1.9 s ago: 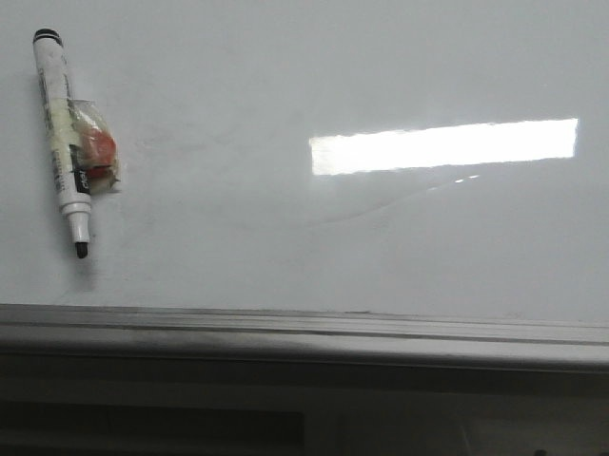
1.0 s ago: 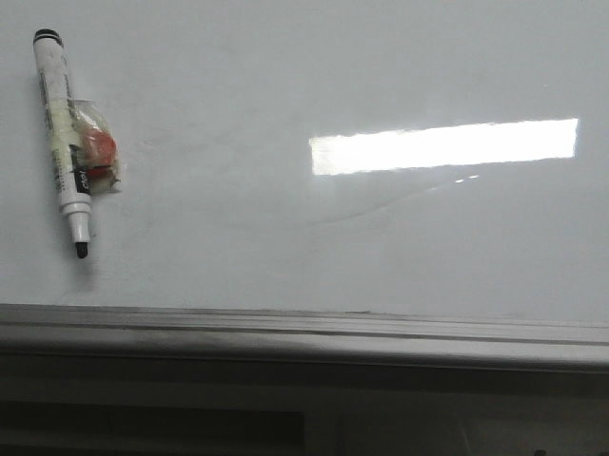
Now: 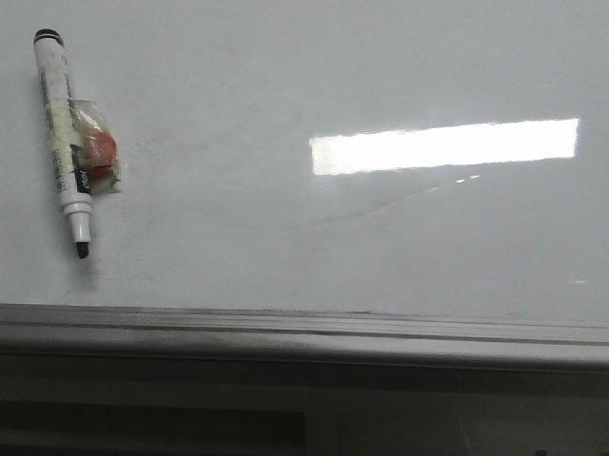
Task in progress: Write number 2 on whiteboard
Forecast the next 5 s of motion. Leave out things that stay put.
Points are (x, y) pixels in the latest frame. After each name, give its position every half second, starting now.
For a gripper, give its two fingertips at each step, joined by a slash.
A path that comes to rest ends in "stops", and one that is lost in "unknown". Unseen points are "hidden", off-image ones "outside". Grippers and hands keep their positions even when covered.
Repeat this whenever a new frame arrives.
white marker with taped red magnet: (69, 142) (69, 142) (69, 142) (69, 142) (69, 142) (69, 142) (69, 142) (69, 142) (69, 142) (83, 137) (102, 131)
left gripper: outside outside outside outside outside outside outside (5, 99)/(0, 166) (87, 163)/(29, 199) (105, 185)/(74, 193) (115, 189)/(97, 187)

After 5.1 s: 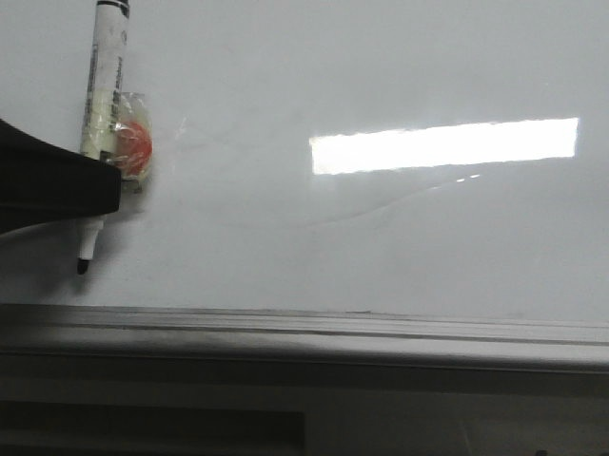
white marker with taped red magnet: (106, 129) (127, 99) (151, 110) (162, 136) (162, 125) (169, 90) (223, 43) (293, 0) hidden hidden hidden
left gripper: (118, 190)/(101, 186) (129, 176)/(110, 162) (135, 204)/(119, 170) (130, 237)/(118, 191) (100, 205)/(90, 167) (31, 125)/(26, 105) outside outside outside outside outside
right gripper: outside outside outside (211, 67)/(324, 54) (65, 76)/(208, 58) (144, 28)/(217, 23) outside outside outside outside outside

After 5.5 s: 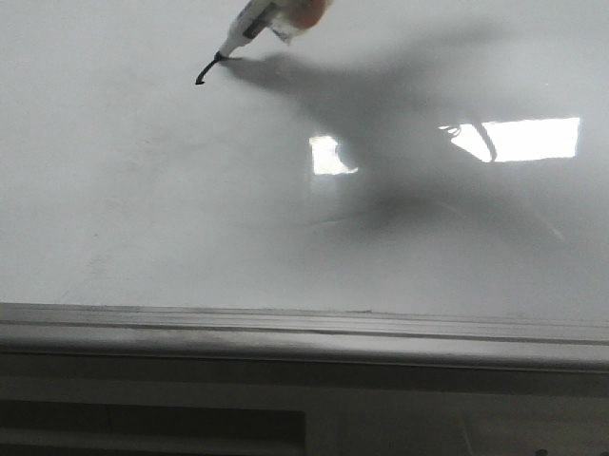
white marker with taped red magnet: (288, 0) (341, 50) (313, 131) (398, 129) (355, 64) (201, 42) (112, 21) (88, 9) (40, 125) (54, 120) (55, 119)
left gripper: outside outside outside outside outside outside (135, 126)/(84, 66) (118, 101)/(69, 68) (69, 182)/(45, 198) (95, 151)/(42, 179) (101, 119)/(12, 163)
right gripper: outside outside (322, 84)/(348, 82) (426, 77)/(450, 74) (430, 4)/(462, 0) outside outside outside outside outside outside

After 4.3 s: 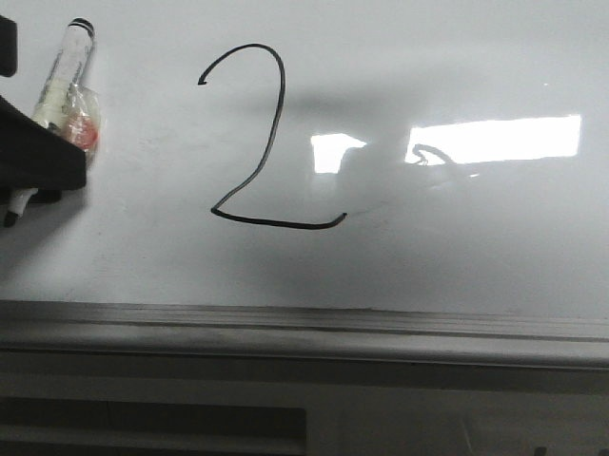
left gripper: (83, 170)/(60, 186) (113, 123)/(14, 169) (84, 112)/(10, 155) outside outside outside outside outside outside outside outside

